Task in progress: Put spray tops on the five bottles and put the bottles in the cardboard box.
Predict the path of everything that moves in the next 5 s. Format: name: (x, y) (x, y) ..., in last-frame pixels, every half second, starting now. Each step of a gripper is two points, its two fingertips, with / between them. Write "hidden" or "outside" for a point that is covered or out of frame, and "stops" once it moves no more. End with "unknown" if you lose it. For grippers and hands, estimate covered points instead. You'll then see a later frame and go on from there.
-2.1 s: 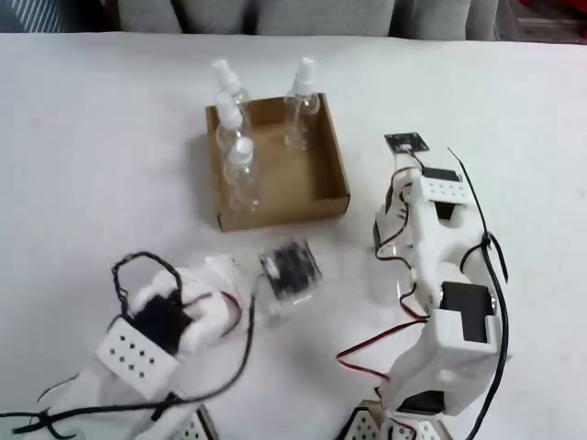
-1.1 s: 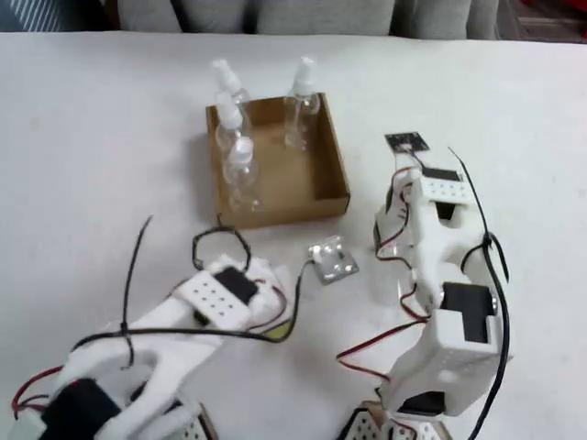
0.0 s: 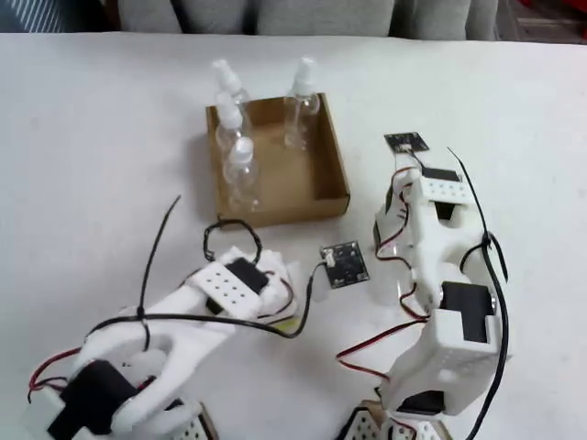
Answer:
clear plastic bottle: (391, 268) (391, 268) (391, 268) (391, 268) (412, 249) (402, 172) (393, 167) (383, 161) (377, 154) (327, 200) (304, 224)
white spray top with tube: (301, 295) (313, 287) (298, 273) (216, 240) (188, 225) (187, 224) (187, 223) (188, 222) (188, 219) (151, 158) (168, 92)
left gripper: (290, 292)/(301, 318) (295, 288)/(301, 307) (288, 271)/(298, 288) (213, 238)/(232, 246) (186, 221)/(205, 225) (185, 220)/(205, 225) (185, 219)/(205, 223) (185, 217)/(206, 221) (185, 214)/(206, 218) (140, 140)/(168, 142) (140, 58)/(186, 67)
right gripper: (377, 249)/(413, 253) (377, 249)/(413, 253) (377, 249)/(413, 253) (377, 249)/(413, 253) (396, 220)/(435, 222) (377, 124)/(418, 123) (369, 128)/(410, 125) (361, 132)/(403, 126) (351, 127)/(398, 119) (302, 181)/(348, 167) (277, 208)/(319, 190)

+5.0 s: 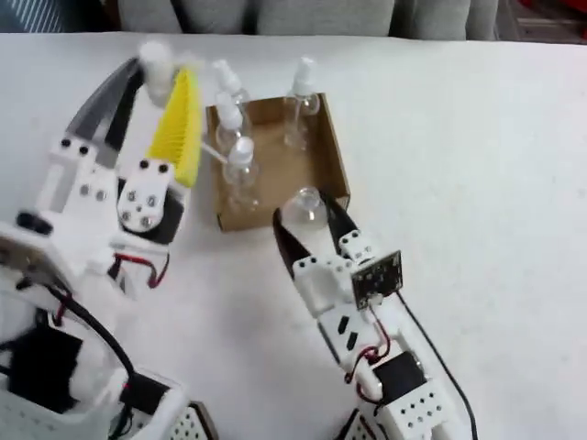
clear plastic bottle: (304, 224) (299, 229) (293, 235) stops
white spray top with tube: (168, 92) (225, 86) (283, 81) (285, 82) (288, 84) (285, 88) (282, 91) (284, 124) (287, 164) (288, 198) (288, 201)
left gripper: (140, 58)/(186, 67) (205, 55)/(246, 64) (270, 51)/(305, 60) (273, 52)/(308, 62) (276, 53)/(311, 63) (274, 56)/(308, 66) (271, 60)/(305, 68) (274, 96)/(306, 105) (278, 140)/(308, 151) (280, 177)/(309, 189) (274, 182)/(305, 197)
right gripper: (277, 208)/(319, 190) (271, 215)/(313, 195) (265, 223)/(306, 201) (265, 224)/(306, 202) stops

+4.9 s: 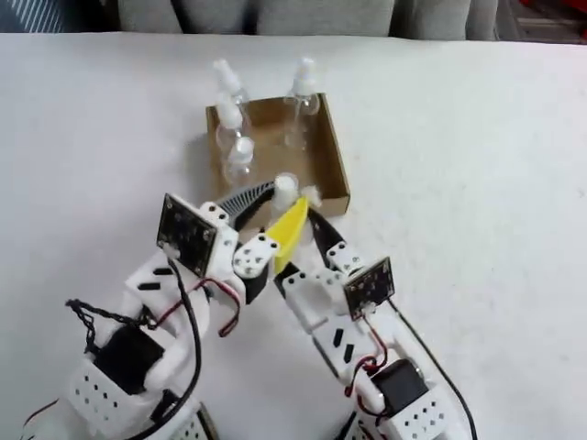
clear plastic bottle: (293, 238) (294, 236) (304, 229) (306, 209) (309, 190) (305, 169) (294, 155) (289, 175) (284, 195) (283, 215) (290, 210)
white spray top with tube: (285, 203) (299, 190) (312, 188) (313, 167) (314, 146) (311, 123) (302, 106) (299, 125) (295, 144) (296, 167) (310, 166)
left gripper: (276, 182)/(305, 196) (267, 178)/(303, 200) (176, 166)/(216, 174) (171, 193)/(208, 198) (166, 221)/(200, 223) (164, 240)/(192, 241) (175, 246)/(194, 250) (220, 256)/(238, 264) (265, 266)/(281, 277) (291, 269)/(306, 282) (295, 266)/(306, 275)
right gripper: (264, 228)/(305, 205) (265, 227)/(305, 206) (275, 212)/(323, 195) (278, 190)/(325, 174) (280, 169)/(327, 152) (277, 147)/(323, 130) (267, 133)/(313, 117) (262, 155)/(309, 139) (258, 177)/(304, 161) (257, 198)/(305, 182) (268, 189)/(318, 179)

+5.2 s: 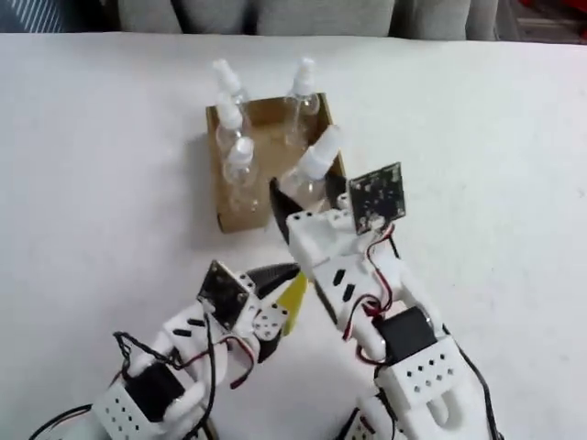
clear plastic bottle: (293, 202) (308, 169) (308, 160) (306, 153) (310, 149) (311, 152) (312, 154) (312, 156) stops
white spray top with tube: (317, 158) (334, 127) (328, 118) (318, 112) (321, 109) (319, 112) (321, 114) (322, 116) (321, 118) stops
left gripper: (299, 267)/(306, 273) (248, 259)/(256, 264) (183, 251)/(193, 254) (157, 247)/(168, 249) stops
right gripper: (273, 178)/(326, 171) (291, 139)/(340, 136) (289, 130)/(334, 127) (285, 126)/(326, 121) (288, 126)/(328, 119) (289, 131)/(329, 123) (290, 133)/(330, 126) (291, 134)/(331, 128) (291, 140)/(332, 131) (288, 153)/(334, 136) (289, 148)/(336, 132)

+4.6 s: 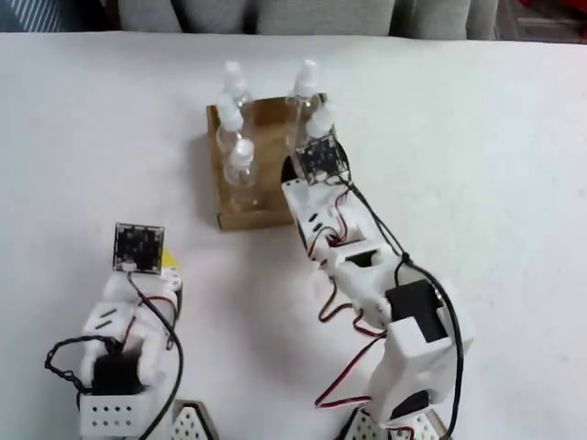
left gripper: (157, 247)/(168, 249) (157, 247)/(168, 249) (157, 247)/(168, 249) (157, 247)/(168, 249) (157, 247)/(168, 249) (157, 247)/(168, 249) (160, 266)/(170, 269) (165, 276)/(175, 280) (170, 283)/(180, 288) stops
right gripper: (288, 156)/(335, 137) (289, 147)/(336, 131) (292, 139)/(339, 125) (300, 133)/(353, 117) (336, 160)/(394, 144) (377, 202)/(434, 199) (373, 240)/(428, 240) (375, 264)/(420, 262) (380, 285)/(413, 281) (382, 293)/(411, 288) (382, 293)/(411, 288)

